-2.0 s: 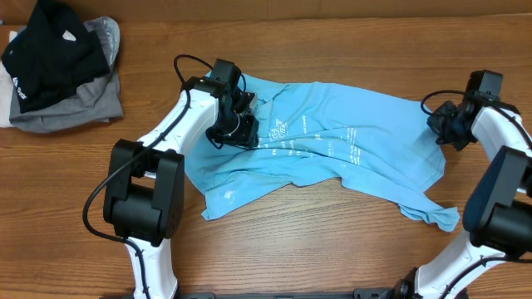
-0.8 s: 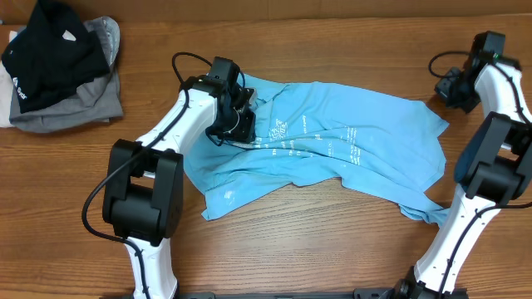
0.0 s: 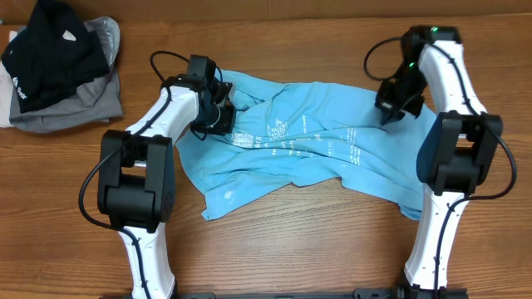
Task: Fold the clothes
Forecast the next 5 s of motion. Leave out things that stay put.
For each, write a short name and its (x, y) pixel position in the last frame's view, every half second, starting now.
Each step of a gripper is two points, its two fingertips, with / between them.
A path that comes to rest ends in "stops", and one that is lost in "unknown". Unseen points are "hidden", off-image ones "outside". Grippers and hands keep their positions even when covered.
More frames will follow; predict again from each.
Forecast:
light blue T-shirt: (313, 140) (298, 138) (284, 133) (270, 128) (268, 127) (268, 127) (274, 126) (283, 124) (288, 123) stops
robot's left gripper: (228, 130)/(229, 130) (193, 114)/(193, 114) (164, 105)/(164, 105) (136, 76)/(155, 72) (138, 90)/(174, 80) (139, 93)/(175, 82) (141, 98)/(177, 88) (161, 98)/(197, 90) (184, 115)/(221, 112) (172, 132)/(214, 128) (178, 146)/(218, 142)
robot's right gripper: (382, 125)/(382, 125) (381, 133)/(381, 133) (378, 90)/(378, 90) (437, 63)/(439, 64) (394, 110)/(395, 111) (391, 128)/(391, 128) (427, 110)/(427, 110) (494, 63)/(515, 81) (497, 50)/(529, 86) (451, 138)/(485, 171) (423, 165)/(442, 187)

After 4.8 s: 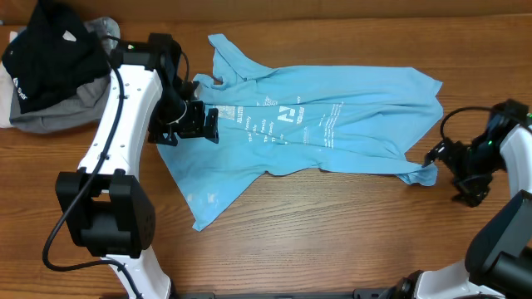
robot's left gripper: (177, 144)/(217, 140) (179, 145)/(218, 141) (179, 143)/(218, 139) (179, 143)/(218, 140) (179, 144)/(218, 140) (179, 144)/(218, 140) (179, 143)/(218, 140) (180, 158)/(220, 152) (177, 194)/(219, 187) (185, 222)/(220, 210) (190, 219)/(201, 214)
robot's right gripper: (425, 166)/(454, 197) (426, 158)/(444, 179) (424, 164)/(439, 181) (421, 165)/(423, 166) (440, 158)/(440, 158) (385, 172)/(390, 174) (378, 173)/(410, 192) (365, 176)/(391, 197) (377, 171)/(404, 195) (373, 193)/(400, 217) (360, 192)/(386, 215)

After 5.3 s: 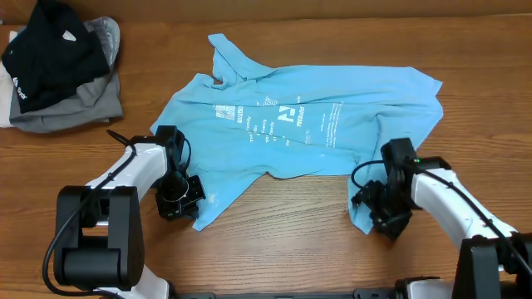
light blue T-shirt: (291, 127) (291, 127) (294, 128) (299, 113) (314, 100) (329, 72) (318, 36) (311, 51) (328, 81) (334, 101) (340, 121)
robot's left gripper: (196, 217)/(196, 217) (197, 217)/(197, 217) (194, 209)/(194, 209) (167, 150)/(167, 149) (97, 62)/(97, 62) outside outside (174, 38)/(174, 38) (206, 65)/(206, 65) (218, 109)/(218, 109) (216, 169)/(217, 169)
robot's right gripper: (355, 207)/(378, 229) (361, 224)/(367, 230) (389, 220)/(389, 220) (453, 162)/(453, 162) outside outside outside (496, 67)/(496, 67) (488, 120)/(488, 120) (520, 131)/(520, 131) (516, 150)/(516, 150)

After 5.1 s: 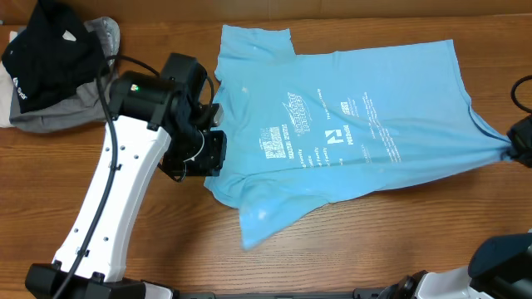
light blue T-shirt: (341, 125) (340, 126) (339, 127) (338, 127) (338, 127) (338, 128) (338, 129) (337, 117) (335, 111) stops
robot's left gripper: (216, 173)/(216, 173) (214, 185)/(236, 184) (232, 211)/(257, 212) (235, 223)/(254, 225) (230, 226)/(253, 231) (238, 234)/(238, 234) (237, 218)/(237, 218) (225, 175)/(225, 175) (211, 139)/(211, 139) (216, 126)/(216, 126) (219, 116)/(219, 116)
robot's right gripper: (514, 156)/(514, 156) (505, 162)/(505, 163) (506, 159)/(506, 160) (506, 159)/(506, 159) (506, 159)/(506, 159) (507, 157)/(507, 157) (506, 158)/(506, 158) (510, 142)/(510, 142) (503, 134)/(503, 134) (488, 124)/(488, 124) (479, 111)/(480, 111)

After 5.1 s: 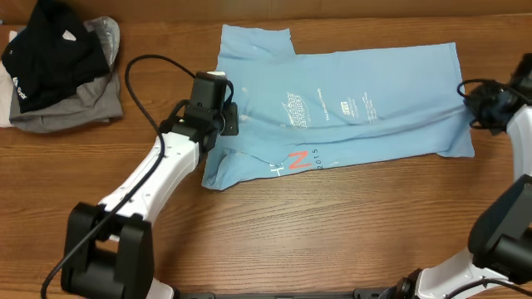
light blue T-shirt: (334, 107) (334, 107) (334, 107) (334, 107) (321, 110) (299, 115) (299, 115) (303, 117) (313, 121) stops
robot's left gripper: (221, 113)/(221, 113) (190, 105)/(228, 103) (238, 121)/(238, 121) (243, 150)/(243, 150) (217, 149)/(217, 149) (187, 142)/(187, 142) (191, 114)/(194, 113) (193, 114)/(195, 114) (195, 98)/(202, 97) (189, 29)/(226, 30) (203, 38)/(235, 43)
robot's right gripper: (473, 104)/(474, 106) (454, 95)/(481, 124) (467, 109)/(467, 109) (448, 130)/(448, 130) (441, 140)/(441, 140) (436, 159)/(436, 159) (424, 153)/(424, 154) (423, 167)/(423, 167) (442, 182)/(442, 182) (453, 103)/(485, 133) (417, 97)/(451, 120)

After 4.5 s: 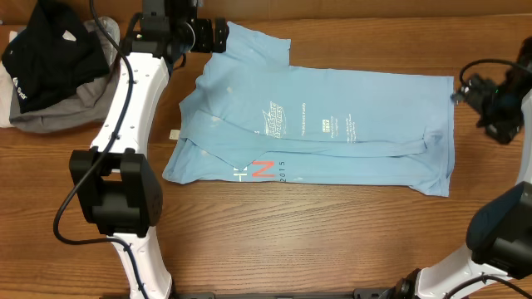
robot's left gripper: (189, 29)/(226, 30) (203, 38)/(235, 43) (209, 29)/(238, 35) (214, 42)/(240, 48) (224, 48)/(231, 50) (227, 50)/(227, 50) (227, 54)/(227, 54) (227, 54)/(227, 54) (227, 54)/(227, 54) (227, 55)/(227, 55) (231, 64)/(231, 64)
robot's right gripper: (453, 103)/(485, 133) (417, 97)/(451, 120) (413, 100)/(448, 123) (413, 100)/(448, 123) (415, 96)/(449, 118) (431, 60)/(462, 78) (431, 64)/(464, 77) (424, 84)/(453, 95) (429, 77)/(457, 89) (439, 82)/(451, 88) (445, 89)/(445, 89)

